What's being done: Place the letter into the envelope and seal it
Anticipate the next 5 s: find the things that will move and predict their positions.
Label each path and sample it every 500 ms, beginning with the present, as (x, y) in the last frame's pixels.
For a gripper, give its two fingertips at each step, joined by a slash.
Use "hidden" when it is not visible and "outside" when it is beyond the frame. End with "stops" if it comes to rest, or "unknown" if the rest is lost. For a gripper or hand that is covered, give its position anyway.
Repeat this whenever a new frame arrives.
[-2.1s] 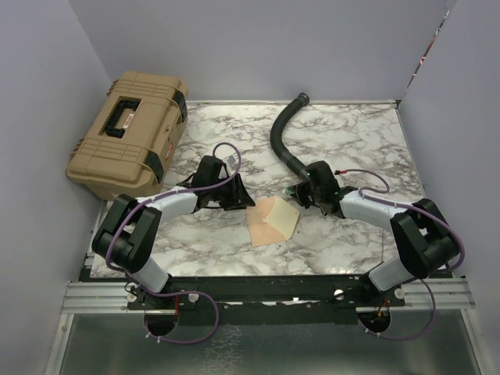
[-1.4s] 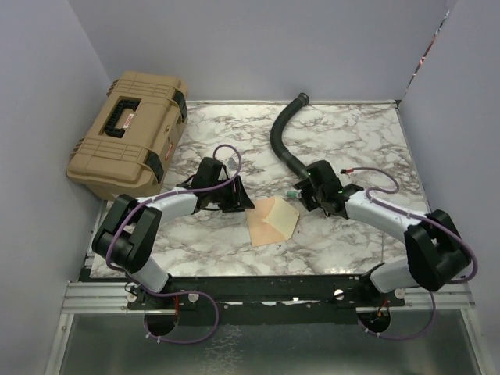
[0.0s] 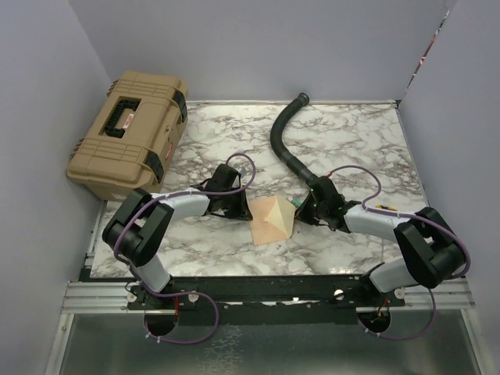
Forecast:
robot's right gripper: (293, 215)/(293, 215) (280, 219)/(280, 219) (273, 213)/(274, 214) (267, 215)/(270, 215) (265, 217)/(269, 216) (266, 219)/(270, 218) (266, 223)/(271, 222) (270, 229)/(275, 227) (272, 233)/(276, 231) (270, 235)/(275, 233) (267, 231)/(271, 230)

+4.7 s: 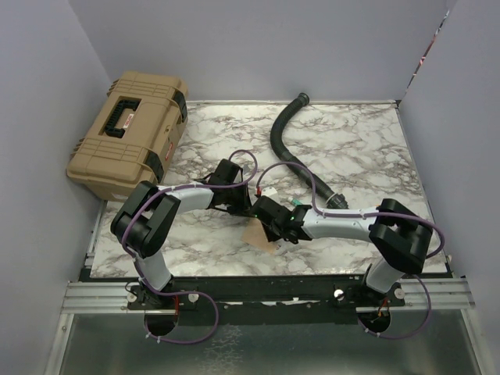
robot's left gripper: (255, 216)/(255, 216) (255, 216)/(255, 216) (255, 216)/(255, 216) (255, 216)/(255, 216) (255, 216)/(255, 216) (256, 216)/(256, 216) (255, 216)/(255, 216) (255, 217)/(255, 217) (256, 216)/(256, 216) (243, 205)/(257, 204) (225, 197)/(244, 195)
robot's right gripper: (268, 232)/(272, 230) (267, 231)/(271, 230) (264, 224)/(268, 223) (262, 211)/(268, 210) (267, 217)/(270, 216) (266, 222)/(270, 220) (270, 221)/(274, 219) (279, 218)/(281, 218) (286, 214)/(290, 214) (279, 226)/(291, 227) (271, 228)/(280, 229)

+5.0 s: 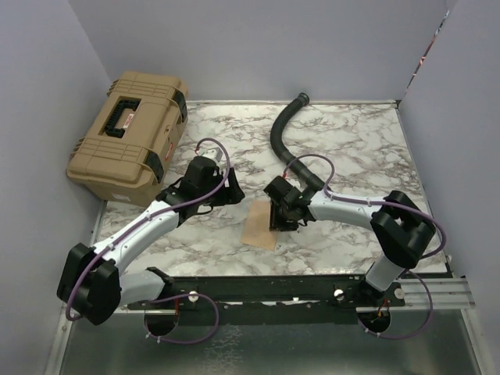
tan paper envelope: (262, 225) (245, 218) stops
green and white glue stick: hidden hidden hidden (299, 205) hidden hidden hidden (264, 125) (261, 127) (259, 133) (260, 136)
robot's left gripper: (225, 197)/(244, 196) (212, 191)/(233, 188) (211, 180)/(235, 178) (222, 174)/(246, 172) (225, 171)/(249, 170) (224, 170)/(247, 169) (226, 160)/(250, 160) (262, 143)/(276, 145) (263, 140)/(273, 143) (266, 144)/(269, 146) (268, 148)/(270, 149)
robot's right gripper: (271, 228)/(281, 229) (256, 216)/(262, 217) (273, 188)/(285, 188) (296, 202)/(309, 198) (294, 207)/(303, 202) (293, 204)/(295, 203) (276, 157)/(278, 156) (262, 120)/(263, 120) (259, 128)/(259, 127) (257, 136)/(258, 135) (257, 137)/(258, 134)

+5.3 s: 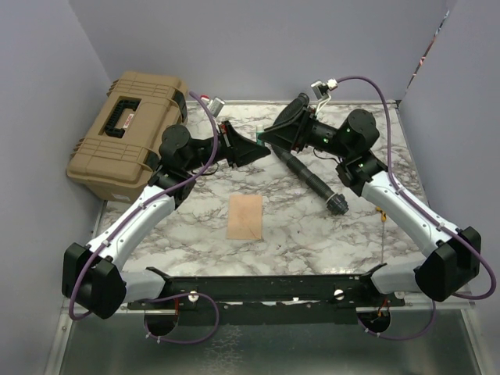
green and white glue stick: (260, 139) (260, 144) (261, 157) (260, 155) (255, 135) (251, 127) (244, 123) stops
robot's left gripper: (269, 149)/(270, 150) (269, 153)/(270, 154) (266, 149)/(268, 150) (266, 148)/(266, 149) (260, 130)/(261, 130) (258, 123)/(259, 123) (246, 118)/(248, 117) (242, 116)/(244, 114) (249, 118)/(250, 118) (249, 120)/(250, 120) (248, 121)/(248, 122)
robot's right gripper: (259, 135)/(262, 131) (258, 130)/(258, 130) (257, 139)/(257, 139) (260, 142)/(264, 137) (261, 146)/(262, 145) (256, 140)/(256, 140) (248, 131)/(248, 130) (242, 129)/(252, 124) (255, 131)/(259, 128) (251, 140)/(249, 139) (249, 136)/(247, 134)

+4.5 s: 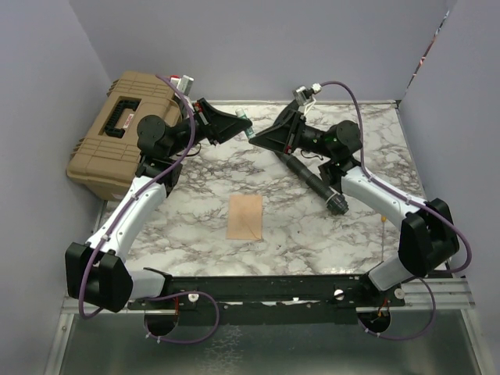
green and white glue stick: (246, 124) (244, 123) (243, 123) (243, 123) (238, 122) (233, 121) (238, 127) (242, 135) (243, 138) (241, 138) (240, 132)
robot's left gripper: (249, 120)/(250, 120) (248, 121)/(248, 122) (246, 118)/(247, 118) (246, 118)/(247, 118) (236, 110)/(238, 110) (228, 113)/(230, 112) (242, 120)/(244, 121) (249, 132)/(250, 135) (249, 134)/(250, 136) (248, 132)/(249, 135) (247, 134)/(251, 140)
robot's right gripper: (250, 140)/(249, 139) (248, 136)/(247, 134) (247, 138)/(246, 137) (247, 136)/(246, 134) (236, 127)/(236, 127) (233, 126)/(233, 125) (247, 144)/(255, 129) (239, 129)/(248, 122) (239, 128)/(243, 126) (238, 124)/(240, 123) (239, 119)/(241, 119)

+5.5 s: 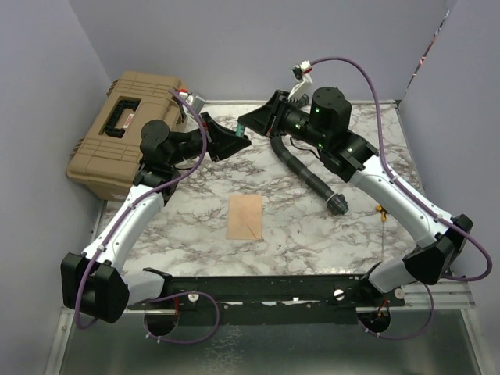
green and white glue stick: (240, 131) (221, 134) (214, 135) (215, 135) (216, 136) (218, 137) (228, 142) (235, 144) (239, 145) (241, 145) (243, 147)
robot's left gripper: (248, 138)/(249, 139) (230, 139)/(232, 140) (221, 144)/(224, 144) (223, 145)/(226, 145) (224, 145)/(226, 145) (226, 145)/(228, 145) (236, 148)/(239, 149) (242, 151)/(244, 153) (245, 152)/(247, 154) (248, 153)/(249, 155) (251, 158)/(252, 160)
robot's right gripper: (239, 119)/(243, 119) (261, 126)/(276, 130) (286, 187)/(302, 189) (293, 194)/(304, 195) (293, 193)/(302, 194) (294, 189)/(297, 190) (270, 152)/(272, 152) (255, 133)/(257, 132) (253, 132)/(254, 131) (250, 133)/(251, 132) (251, 138)/(252, 137)

